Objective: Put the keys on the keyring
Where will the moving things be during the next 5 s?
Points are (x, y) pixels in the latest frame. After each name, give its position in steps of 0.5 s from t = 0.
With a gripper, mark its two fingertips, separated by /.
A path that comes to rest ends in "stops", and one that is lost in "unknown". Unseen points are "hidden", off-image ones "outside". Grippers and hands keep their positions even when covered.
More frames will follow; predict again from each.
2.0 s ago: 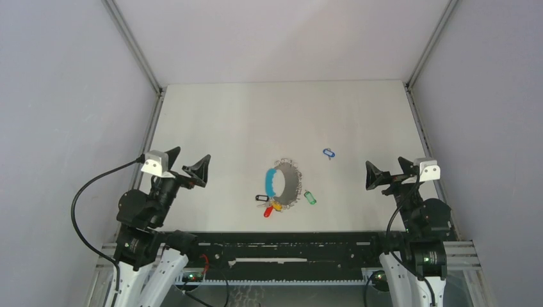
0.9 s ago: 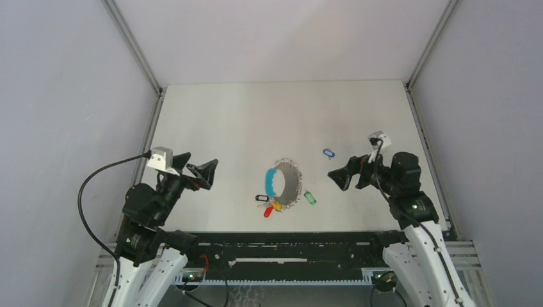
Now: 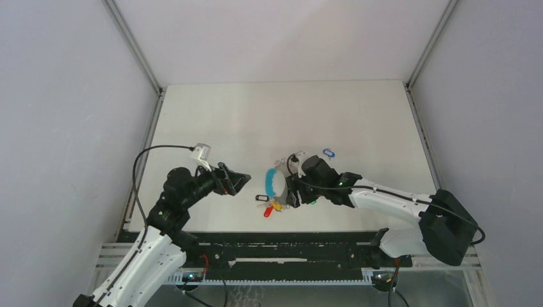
robot's left gripper: (234, 172)/(250, 176) (248, 183)/(263, 186) (255, 186)/(269, 189) (257, 188)/(271, 190) (261, 191)/(275, 193) (260, 192)/(274, 193) (259, 192)/(273, 193) (259, 193)/(273, 194) (258, 193)/(273, 195) (255, 174)/(269, 183) (262, 169)/(275, 182)
robot's right gripper: (287, 201)/(300, 195) (288, 200)/(293, 199) (290, 202)/(294, 201) (289, 203)/(292, 202) (293, 192)/(296, 192) (283, 193)/(287, 192) (283, 196)/(287, 194) (283, 199)/(287, 197) (287, 198)/(287, 197) (289, 179)/(289, 178) (287, 174)/(287, 174)

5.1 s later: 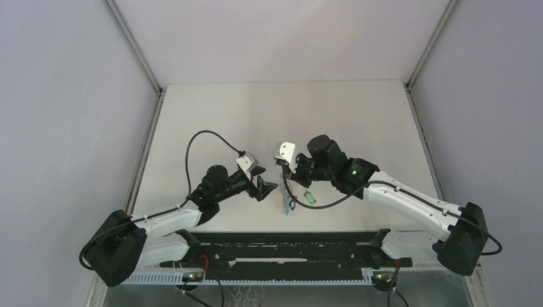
robot's left gripper: (266, 170)/(277, 184) (275, 172)/(279, 182) (280, 182)/(281, 188) (280, 182)/(281, 187) (281, 185)/(281, 186) (280, 182)/(280, 182) (281, 179)/(281, 179) (282, 179)/(282, 179) (282, 178)/(283, 182) (279, 180)/(280, 187) (284, 181)/(285, 187)
robot's right gripper: (285, 175)/(285, 174) (285, 179)/(285, 178) (281, 180)/(281, 179) (280, 182)/(280, 181) (278, 184)/(278, 183) (284, 183)/(285, 167) (288, 176)/(290, 167) (286, 182)/(287, 176) stops

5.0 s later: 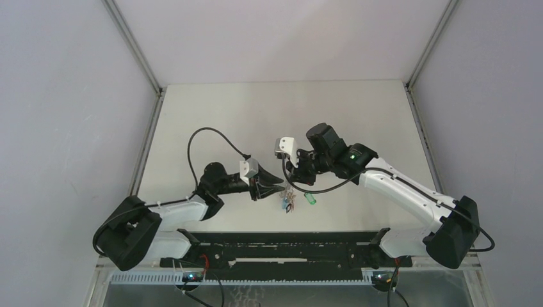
metal keyring with blue handle: (288, 192) (289, 190) (288, 191) (289, 191) (286, 187) (283, 184) stops
robot's right gripper: (288, 180)/(288, 180) (287, 181)/(287, 181) (286, 182)/(286, 181) (286, 182)/(286, 181) (295, 180)/(300, 163) (291, 187)/(298, 162) (285, 184)/(286, 176) (281, 184)/(281, 177) (277, 184)/(277, 178) stops

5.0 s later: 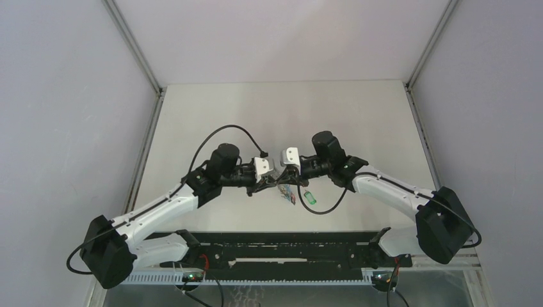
robot's right gripper: (276, 182)/(276, 182) (275, 178)/(275, 178) (276, 179)/(276, 178) (277, 179)/(277, 179) (277, 180)/(277, 180) (277, 181)/(277, 181) (277, 183)/(277, 183) (277, 184)/(277, 184) (280, 184)/(279, 182) (293, 182)/(299, 172) (309, 189)/(315, 186)

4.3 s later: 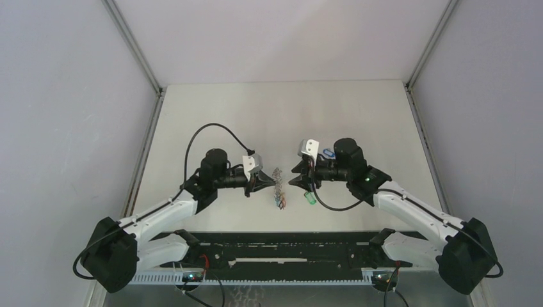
key with green tag: (310, 197) (310, 197) (310, 197) (310, 197) (310, 197) (310, 197) (308, 193) (304, 188) (300, 186) (291, 190) (286, 192)
robot's right gripper: (289, 182)/(291, 172) (307, 186)/(314, 181) (307, 191)/(312, 189) (306, 191)/(308, 190) (305, 191)/(307, 190) (306, 192)/(307, 191) (306, 192)/(307, 192) (303, 184)/(303, 184) (298, 183)/(298, 182) (289, 189)/(289, 189) (285, 192)/(285, 191)

